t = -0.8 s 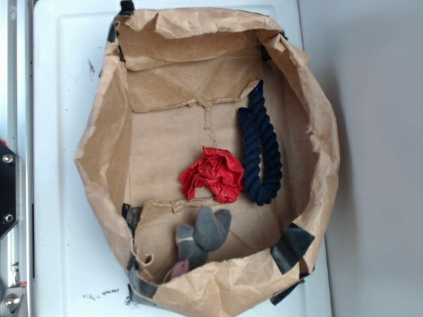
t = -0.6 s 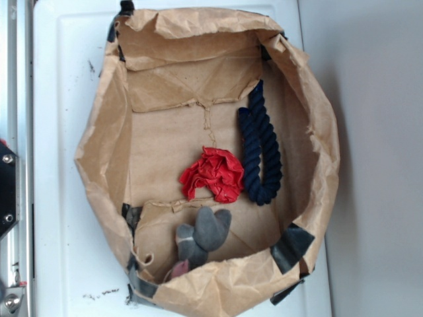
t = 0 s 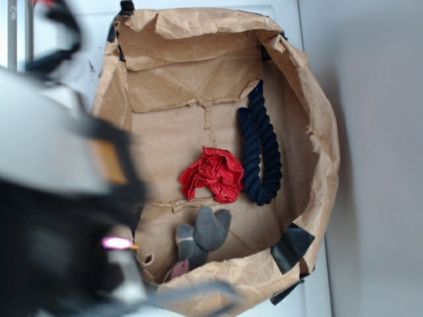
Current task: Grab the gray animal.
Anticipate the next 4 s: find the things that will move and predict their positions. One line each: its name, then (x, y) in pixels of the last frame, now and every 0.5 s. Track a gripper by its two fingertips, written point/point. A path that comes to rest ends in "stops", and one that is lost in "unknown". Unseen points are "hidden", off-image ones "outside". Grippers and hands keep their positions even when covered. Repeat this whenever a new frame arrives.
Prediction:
gray plush animal: (198, 242) hidden (198, 242) (198, 242) hidden hidden (206, 240) (211, 224) (219, 197)
red crumpled paper: (213, 175) hidden hidden (213, 175) (213, 175) (213, 175) hidden hidden (195, 120)
black robot gripper: (79, 281)/(59, 205) (178, 272)/(153, 188) (203, 251)/(178, 183) (206, 245)/(178, 192) (214, 260)/(183, 212) (219, 266)/(188, 221) (228, 255)/(199, 214) (240, 234)/(202, 188) (251, 208)/(197, 152)

